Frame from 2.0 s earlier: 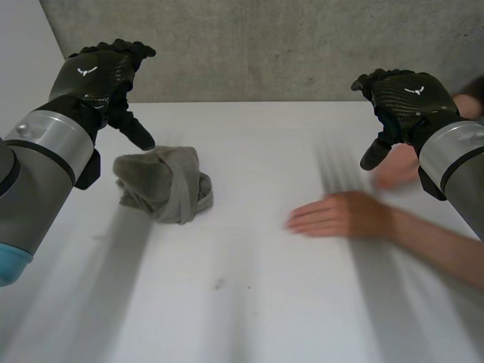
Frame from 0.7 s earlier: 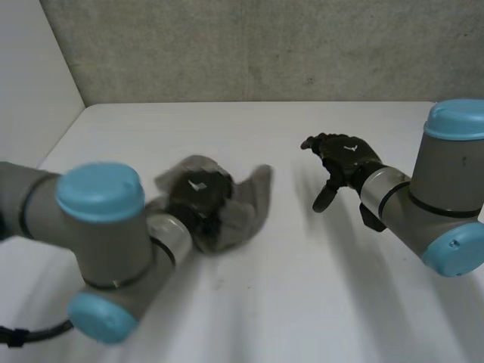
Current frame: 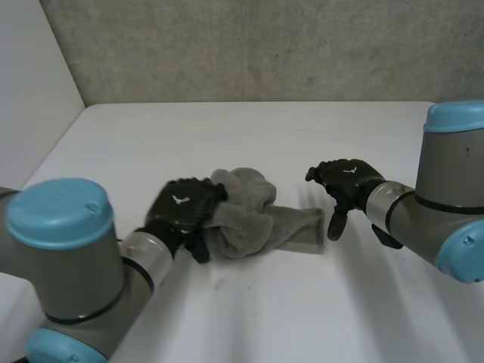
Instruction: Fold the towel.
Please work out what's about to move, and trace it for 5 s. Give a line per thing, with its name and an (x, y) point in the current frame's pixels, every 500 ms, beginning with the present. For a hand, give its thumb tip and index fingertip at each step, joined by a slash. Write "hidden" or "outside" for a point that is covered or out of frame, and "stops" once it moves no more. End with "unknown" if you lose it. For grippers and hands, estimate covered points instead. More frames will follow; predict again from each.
grey towel: (251, 219) (240, 226) (236, 230) (241, 227) (239, 60) (248, 177) (267, 198) (262, 200) (262, 200) (262, 199) (259, 193)
left robot hand: (203, 259)/(225, 194) (189, 250)/(208, 188) (181, 255)/(193, 205) (174, 242)/(184, 211) (134, 97)/(136, 69) (150, 193)/(160, 175) (145, 217)/(156, 191) (148, 204)/(160, 154) (156, 194)/(169, 160) (164, 198)/(178, 166) (165, 199)/(179, 166)
right robot hand: (333, 238)/(307, 179) (317, 242)/(297, 193) (313, 231)/(298, 203) (320, 210)/(306, 186) (358, 80)/(348, 57) (381, 163)/(369, 139) (405, 182)/(392, 149) (400, 205)/(380, 144) (280, 243)/(261, 190) (270, 236)/(255, 210) (281, 216)/(267, 189)

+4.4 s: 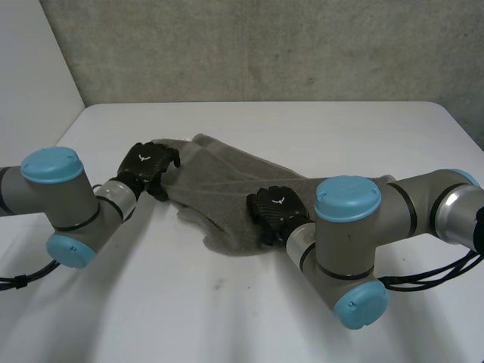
grey towel: (262, 200) (260, 194) (257, 189) (258, 190) (257, 188) (238, 172) (256, 253) (238, 225) (238, 225) (238, 225) (244, 222)
left robot hand: (164, 198)/(178, 166) (165, 198)/(179, 166) (165, 199)/(180, 166) (170, 202)/(183, 170) (163, 192)/(174, 168) (117, 127)/(135, 106) (150, 187)/(161, 176) (108, 168)/(117, 157) (111, 174)/(119, 162) (112, 178)/(121, 165) (113, 184)/(123, 171)
right robot hand: (268, 240)/(253, 214) (279, 220)/(264, 194) (290, 199)/(276, 173) (315, 191)/(301, 167) (345, 188)/(329, 166) (417, 153)/(398, 141) (388, 201)/(374, 183) (361, 291)/(349, 276) (316, 319)/(289, 278) (288, 319)/(263, 283) (318, 272)/(297, 240)

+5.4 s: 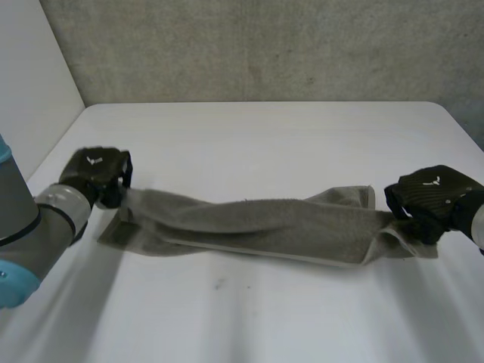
grey towel: (265, 225) (261, 164) (255, 178) (259, 198) (262, 194) (264, 196) (265, 197) (269, 196) (275, 195) (281, 194) (277, 190)
left robot hand: (116, 201)/(126, 188) (132, 95)/(144, 82) (125, 160)/(134, 147) (113, 203)/(123, 190) (131, 172)/(140, 161) (143, 193)/(154, 152) (145, 231)/(166, 183) (143, 226)/(164, 187) (142, 211)/(159, 182) (141, 195)/(154, 177) (99, 151)/(115, 128)
right robot hand: (418, 234)/(400, 217) (408, 89)/(394, 64) (393, 168)/(378, 151) (411, 211)/(398, 200) (409, 208)/(395, 192) (402, 212)/(387, 194) (398, 218)/(383, 199) (399, 217)/(384, 197) (401, 213)/(386, 194) (402, 210)/(387, 191) (465, 161)/(448, 144)

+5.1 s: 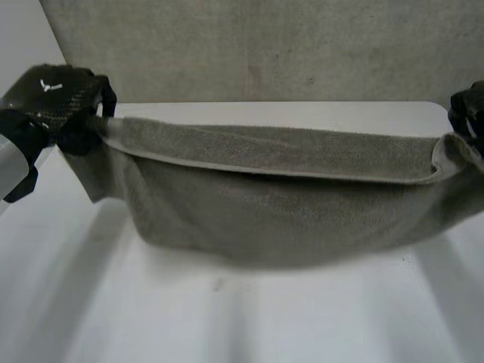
grey towel: (276, 189) (291, 157) (266, 183) (262, 189) (262, 190) (257, 191) (261, 170) (257, 102) (256, 65) (272, 151) (273, 182)
left robot hand: (91, 142)/(107, 119) (130, 92)/(144, 76) (141, 189)/(154, 171) (150, 224)/(161, 201) (154, 228)/(168, 202) (150, 198)/(162, 178) (70, 132)/(86, 110) (89, 88)/(103, 66) (107, 69)/(119, 48) (121, 147)/(133, 128) (125, 178)/(137, 160)
right robot hand: (478, 151)/(461, 135) (406, 64)/(392, 45) (376, 199)/(360, 181) (370, 236)/(353, 217) (369, 243)/(351, 223) (373, 240)/(355, 220) (478, 95)/(461, 85) (441, 71)/(423, 52) (411, 76)/(389, 47) (404, 198)/(371, 150) (404, 235)/(374, 190)

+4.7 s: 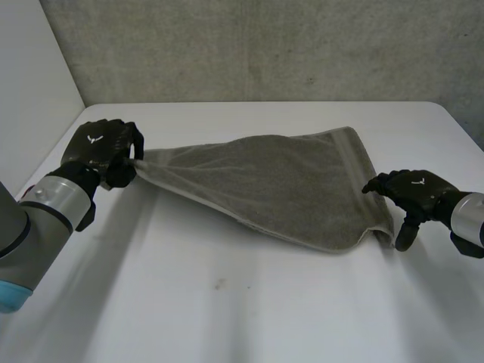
grey towel: (278, 185) (269, 180) (262, 179) (270, 200) (277, 220) (275, 212) (275, 216) (281, 205) (275, 213) (275, 213) (280, 213)
left robot hand: (127, 178)/(139, 160) (124, 178)/(135, 160) (123, 181)/(135, 163) (135, 191)/(147, 175) (146, 202)/(159, 188) (149, 191)/(161, 172) (150, 203)/(172, 155) (141, 182)/(165, 123) (145, 205)/(169, 145) (152, 218)/(169, 152) (154, 225)/(170, 156)
right robot hand: (401, 247)/(364, 191) (405, 227)/(381, 190) (410, 209)/(395, 189) (415, 206)/(397, 186) (420, 202)/(400, 184) (406, 190)/(386, 168) (414, 199)/(378, 155) (430, 146)/(401, 119) (421, 175)/(401, 123) (425, 230)/(403, 186) (439, 244)/(422, 218)

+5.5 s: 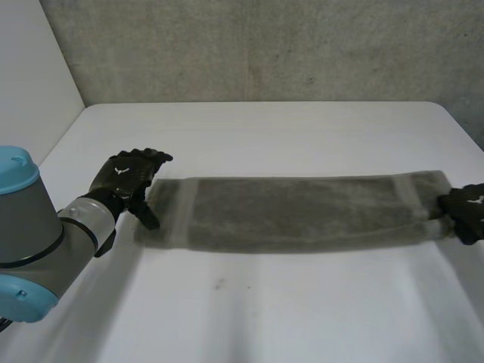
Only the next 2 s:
grey towel: (296, 213) (321, 212) (279, 216) (275, 218) (275, 218)
left robot hand: (155, 228)/(172, 159) (154, 224)/(169, 153) (153, 217)/(169, 144) (162, 203)/(179, 126) (222, 223)/(245, 151)
right robot hand: (464, 239)/(446, 212) (423, 159)/(396, 135) (244, 223)/(209, 200) (255, 217)/(212, 170) (316, 234)/(275, 173)

